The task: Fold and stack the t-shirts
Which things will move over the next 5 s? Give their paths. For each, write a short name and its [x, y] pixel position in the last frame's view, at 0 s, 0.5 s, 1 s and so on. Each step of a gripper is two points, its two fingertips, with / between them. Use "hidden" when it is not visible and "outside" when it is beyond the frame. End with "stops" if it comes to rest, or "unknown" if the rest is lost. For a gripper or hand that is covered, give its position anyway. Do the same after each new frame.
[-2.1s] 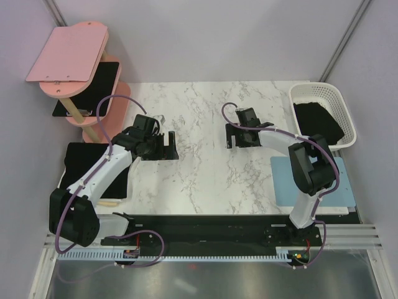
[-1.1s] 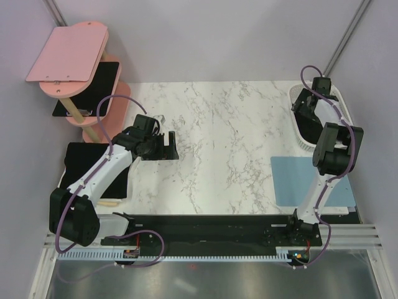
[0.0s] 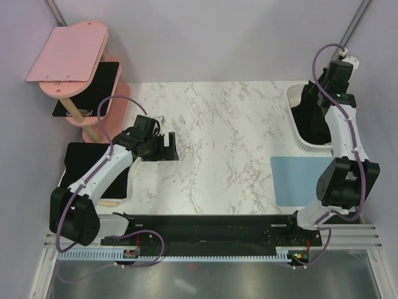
black t-shirt with brushstroke print: [312, 117] [258, 102] [242, 103] [233, 125] [223, 151] [223, 151] [223, 151] [223, 151] [223, 151] [223, 151] [218, 147]
white perforated basket: [317, 116] [316, 116] [307, 116] [307, 116] [307, 116] [307, 116] [313, 116] [321, 116] stops
robot's left gripper: [159, 159]/[178, 158] [157, 159]/[177, 158] [155, 158]/[175, 157] [153, 158]/[173, 157] [153, 158]/[173, 157] [153, 158]/[172, 157] [153, 158]/[172, 157] [162, 157]/[181, 156] [179, 159]/[197, 159] [189, 157]/[202, 158] [193, 152]/[193, 152]
robot's right gripper: [316, 88]/[316, 88] [253, 63]/[253, 63] [259, 39]/[259, 39] [232, 74]/[232, 74] [221, 127]/[239, 123] [260, 123]/[260, 123] [279, 131]/[279, 131] [274, 129]/[282, 131] [244, 142]/[263, 145] [231, 172]/[246, 173] [242, 177]/[242, 177]

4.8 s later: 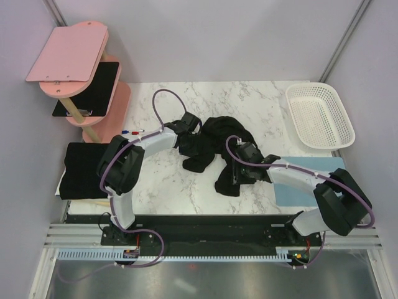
black t-shirt with brushstroke print: [223, 151] [213, 141] [207, 130] [206, 142] [217, 106] [216, 113] [211, 136] [209, 144] stops
robot's left gripper: [195, 156]/[195, 156] [182, 137]/[182, 137] [149, 112]/[149, 112] [124, 99]/[124, 99] [165, 72]/[165, 72] [164, 93]/[164, 93] [159, 154]/[159, 154] [145, 142]/[164, 135] [165, 148]/[185, 145] [181, 157]/[199, 157] [195, 165]/[195, 165]
robot's right gripper: [232, 182]/[239, 182] [246, 154]/[246, 154] [279, 125]/[279, 125] [297, 105]/[297, 105] [293, 73]/[293, 73] [291, 80]/[291, 80] [243, 168]/[243, 168] [201, 188]/[212, 185] [214, 114]/[234, 116] [211, 105]/[225, 107] [221, 109]/[233, 112]

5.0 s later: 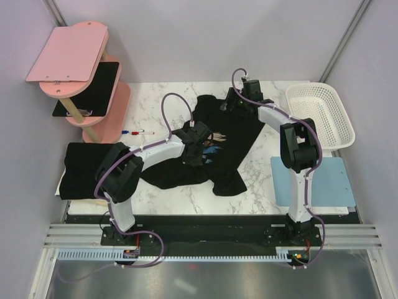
black t-shirt with brushstroke print: [210, 146] [209, 146] [206, 149] [205, 149] [205, 149] [205, 149] [205, 148] [212, 129] [215, 129] [212, 142] [211, 132]
robot's left gripper: [195, 165]/[195, 165] [176, 160]/[176, 160] [158, 174]/[158, 174] [154, 174]/[154, 174] [153, 174]/[153, 174] [153, 175]/[153, 175] [148, 170]/[148, 170] [132, 136]/[132, 136] [99, 96]/[99, 96] [88, 79]/[88, 79] [111, 73]/[111, 73]
robot's right gripper: [221, 108]/[234, 112] [218, 113]/[229, 116] [216, 116]/[226, 119] [207, 107]/[214, 111] [199, 108]/[204, 111] [201, 109]/[201, 109] [204, 104]/[204, 104] [258, 51]/[258, 51] [308, 74]/[308, 74] [327, 79]/[327, 79] [304, 80]/[304, 80]

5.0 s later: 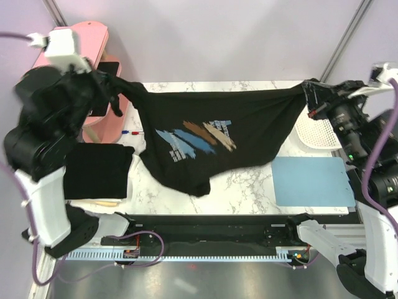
black t-shirt with brushstroke print: [211, 131] [204, 146] [202, 156] [205, 159] [207, 157] [211, 156] [210, 161] [210, 166] [211, 167] [211, 167] [213, 164]
robot's left gripper: [107, 74]/[107, 74] [56, 101]/[56, 101] [111, 61]/[111, 61] [155, 84]/[155, 84] [162, 90]/[162, 90] [157, 107]/[157, 107] [152, 123]/[152, 123] [153, 145]/[153, 145] [144, 144]/[164, 149] [166, 139]/[166, 139] [169, 140]/[169, 140]
robot's right gripper: [307, 80]/[307, 80] [352, 100]/[352, 100] [310, 84]/[310, 84] [255, 100]/[255, 100] [260, 96]/[260, 96] [262, 102]/[262, 102] [265, 115]/[265, 115] [264, 140]/[264, 140] [258, 138]/[276, 144] [249, 135]/[249, 135] [250, 128]/[250, 128]

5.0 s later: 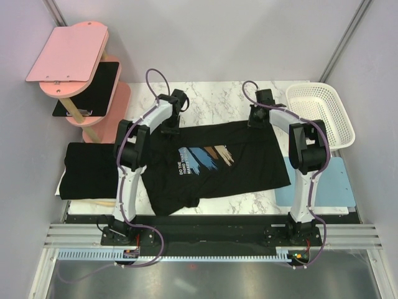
black t-shirt with brushstroke print: [213, 163] [219, 148] [221, 148] [221, 148] [221, 148] [221, 148] [221, 147] [221, 148] [221, 147] [221, 143] [219, 134]
robot's left gripper: [169, 139]/[169, 139] [183, 121]/[183, 121] [165, 110]/[184, 109] [156, 142]/[169, 139] [162, 142]/[171, 138] [164, 134]/[164, 134] [166, 121]/[166, 121] [153, 140]/[170, 134] [178, 133]/[178, 133] [181, 128]/[181, 128] [177, 122]/[179, 121]
robot's right gripper: [250, 127]/[250, 127] [257, 118]/[257, 118] [259, 118]/[259, 118] [257, 120]/[257, 120] [256, 121]/[256, 121] [256, 125]/[256, 125] [256, 126]/[256, 126] [255, 126]/[255, 126] [255, 128]/[255, 128] [253, 122]/[253, 122] [252, 119]/[252, 119]

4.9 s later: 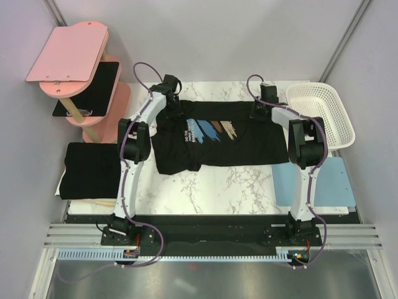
robot's left gripper: [179, 120]/[179, 120] [159, 138]/[177, 134] [151, 180]/[167, 172] [164, 170]/[166, 169] [170, 161]/[170, 161] [179, 128]/[179, 128] [176, 134]/[189, 125] [169, 148]/[179, 143] [175, 145]/[175, 145] [176, 132]/[176, 132] [174, 155]/[174, 155]
robot's right gripper: [251, 117]/[251, 117] [238, 118]/[238, 118] [210, 159]/[211, 159] [197, 167]/[203, 164] [191, 167]/[205, 160] [196, 158]/[212, 151] [201, 153]/[217, 148] [202, 153]/[219, 148] [206, 152]/[222, 148] stops

